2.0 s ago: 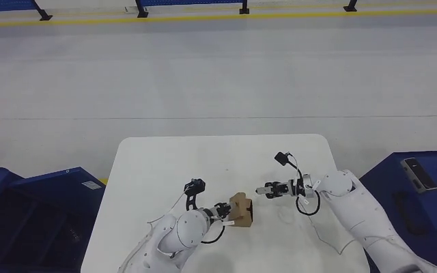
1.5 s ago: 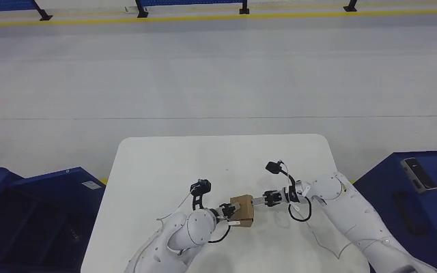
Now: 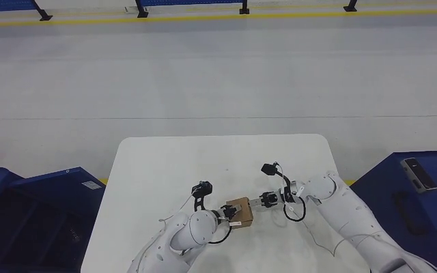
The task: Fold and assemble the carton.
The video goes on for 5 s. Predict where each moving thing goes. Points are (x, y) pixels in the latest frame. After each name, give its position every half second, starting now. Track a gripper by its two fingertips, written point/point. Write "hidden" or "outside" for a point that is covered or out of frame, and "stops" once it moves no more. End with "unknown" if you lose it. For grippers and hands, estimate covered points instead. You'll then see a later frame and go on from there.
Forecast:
robot's left gripper: (212, 217)/(244, 205) (212, 216)/(244, 205) (211, 217)/(242, 205) (211, 217)/(243, 205) (212, 217)/(243, 205) (212, 216)/(243, 205) (208, 215)/(239, 202) (209, 216)/(241, 203) (212, 212)/(243, 200) (211, 211)/(242, 199) (189, 207)/(214, 189)
robot's right gripper: (248, 204)/(263, 201) (246, 203)/(261, 199) (251, 204)/(266, 200) (248, 206)/(263, 202) (246, 206)/(261, 202) (245, 205)/(259, 200) (241, 210)/(258, 205) (241, 204)/(255, 198) (243, 196)/(254, 188) (246, 181)/(244, 192) (235, 195)/(239, 206)

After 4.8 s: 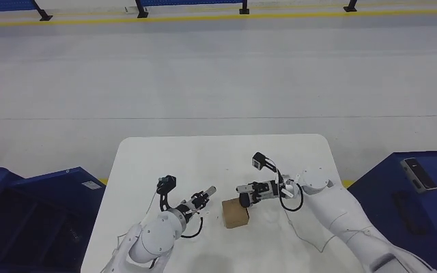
robot's left gripper: (192, 204)/(217, 186) (189, 207)/(214, 189) (189, 207)/(214, 189) (194, 201)/(222, 193) (208, 202)/(234, 228) (212, 195)/(233, 228) (216, 197)/(232, 232) (222, 196)/(235, 230) (224, 199)/(236, 225) (227, 201)/(239, 221) (230, 211)/(239, 210)
robot's right gripper: (237, 189)/(240, 201) (233, 196)/(238, 207) (242, 180)/(238, 190) (243, 179)/(238, 190) (242, 171)/(239, 183) (248, 171)/(244, 185) (244, 180)/(247, 196) (233, 183)/(239, 199) (235, 180)/(241, 196) (253, 162)/(250, 180) (253, 162)/(250, 180)

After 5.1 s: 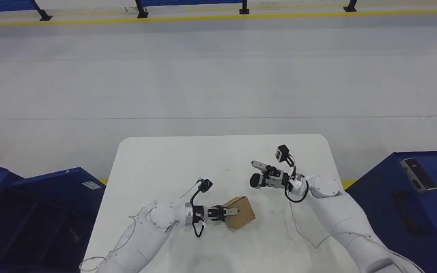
small brown cardboard carton: (239, 213) (234, 205) stops
robot's left gripper: (229, 213)/(239, 211) (194, 190)/(203, 191) (224, 182)/(232, 191) (231, 187)/(231, 188) (243, 190)/(243, 190) (248, 193)/(248, 193) (246, 198)/(246, 199) (243, 197)/(244, 197) (244, 198)/(245, 199) (245, 200)/(246, 200) (247, 201)/(247, 201)
robot's right gripper: (253, 162)/(250, 180) (253, 162)/(250, 180) (253, 162)/(250, 180) (266, 157)/(259, 174) stops

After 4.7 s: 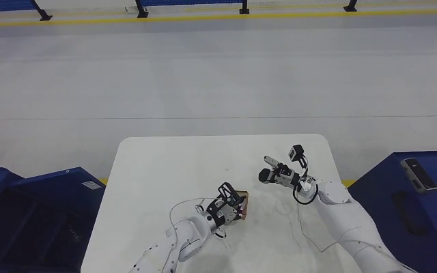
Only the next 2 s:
robot's left gripper: (248, 198)/(248, 199) (249, 198)/(249, 198) (251, 199)/(251, 200) (252, 195)/(253, 195) (223, 179)/(225, 181)

